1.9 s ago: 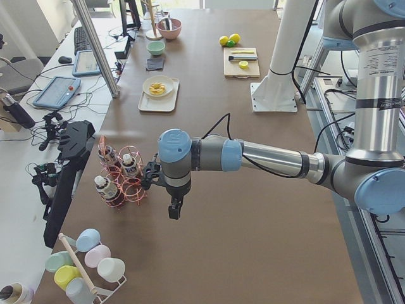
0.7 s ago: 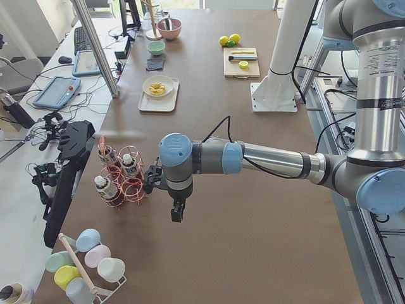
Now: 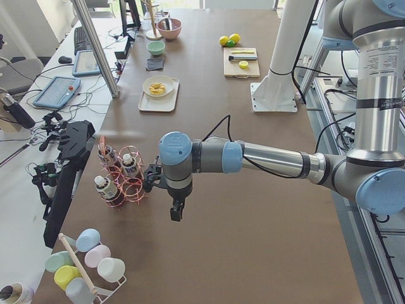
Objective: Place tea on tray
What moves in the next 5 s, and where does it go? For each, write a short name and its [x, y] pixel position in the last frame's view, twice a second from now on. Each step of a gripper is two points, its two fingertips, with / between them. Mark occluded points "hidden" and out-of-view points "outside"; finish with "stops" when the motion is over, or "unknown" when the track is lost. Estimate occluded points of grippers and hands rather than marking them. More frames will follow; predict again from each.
robot's left gripper: [179, 218]/[185, 195] [177, 216]/[184, 193] [179, 217]/[185, 194] [180, 218]/[185, 195] [176, 209]/[182, 187] [175, 190]/[181, 170] [173, 168]/[180, 149] [166, 163]/[172, 144] [161, 156]/[163, 138] [152, 155]/[152, 139] [140, 156]/[141, 140]

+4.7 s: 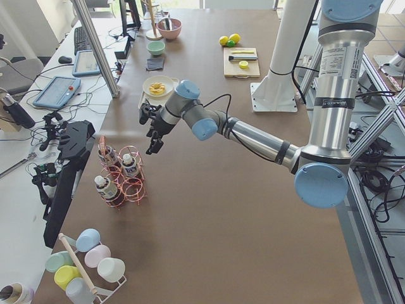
tea bottle with white cap: [131, 168] [131, 168] [131, 168] [131, 168] [131, 168] [131, 168] [130, 167] [126, 164] [123, 152] [119, 137] [132, 113]
robot's left gripper: [148, 154]/[148, 138] [136, 159]/[138, 143] [133, 161]/[136, 145] [131, 167]/[135, 151] [128, 166]/[131, 153] [127, 167]/[130, 154] [126, 163]/[128, 156] [120, 158]/[122, 152] [118, 140]/[119, 134] [113, 124]/[115, 118] [120, 96]/[121, 90]

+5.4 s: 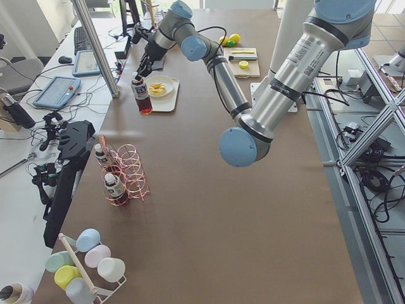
tea bottle with white cap: [142, 95] [161, 86] [174, 81] [184, 78] [189, 78] [194, 79] [196, 80] [197, 81] stops
robot's left gripper: [136, 82]/[136, 77] [163, 73]/[164, 69] [175, 67]/[175, 63] [186, 66]/[187, 63] [190, 67]/[191, 63] [194, 68]/[194, 65] [196, 70]/[196, 67] [196, 71]/[197, 68] [197, 72]/[198, 69] [197, 72]/[199, 64] [195, 65]/[198, 55]

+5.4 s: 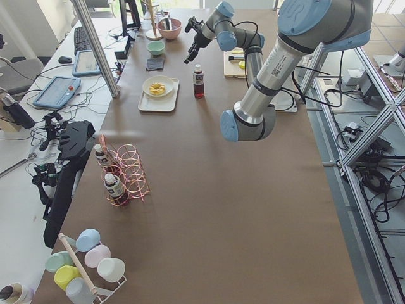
robot's left gripper: [185, 64]/[189, 55] [171, 89]/[174, 77] [163, 132]/[164, 119] [161, 177]/[163, 160] [161, 211]/[165, 189] [166, 216]/[170, 193] [167, 218]/[170, 195] [169, 218]/[172, 196] [169, 219]/[174, 197] [167, 217]/[172, 196] [164, 217]/[170, 196]
robot's right gripper: outside outside [196, 4]/outside [193, 9]/[194, 4] [188, 21]/[188, 16] [189, 35]/[189, 31] [193, 45]/[194, 40] [199, 53]/[200, 47] [202, 64]/[202, 56] [197, 71]/[197, 63] [195, 73]/[196, 64]

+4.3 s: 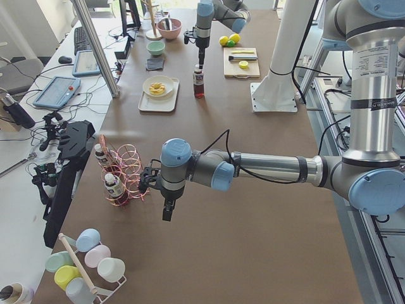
tea bottle with white cap: [199, 82] [199, 82] [199, 82] [199, 82] [195, 80] [191, 77] [183, 77] [168, 83] [153, 88] [153, 92] [153, 92]
robot's left gripper: [168, 218]/[173, 197] [165, 217]/[171, 196] [164, 216]/[170, 195] [162, 215]/[168, 194] [162, 215]/[168, 194] [162, 216]/[168, 195] [163, 216]/[168, 195] [164, 219]/[169, 198] [163, 222]/[168, 201] [158, 222]/[163, 200] [155, 220]/[161, 199]
robot's right gripper: [199, 69]/[200, 61] [195, 73]/[196, 64] [195, 72]/[195, 65] [196, 70]/[196, 66] [196, 70]/[196, 66] [193, 65]/[194, 62] [180, 63]/[181, 60] [160, 66]/[161, 62] [148, 73]/[149, 69] [148, 76]/[149, 73] [149, 76]/[149, 73]

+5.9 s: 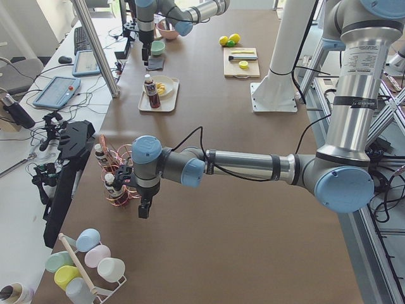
robot's left gripper: [146, 216]/[152, 195] [144, 213]/[150, 192] [143, 212]/[150, 191] [143, 213]/[150, 192] [141, 217]/[148, 197] [149, 210]/[156, 188] [155, 216]/[161, 193] [157, 219]/[163, 195] [157, 219]/[163, 196] [156, 225]/[163, 202] [156, 226]/[163, 203]
robot's right gripper: [146, 63]/[148, 54] [159, 37]/[161, 27] [178, 19]/[176, 10] [187, 7]/outside [195, 3]/outside [200, 2]/outside [199, 6]/[198, 0] stops

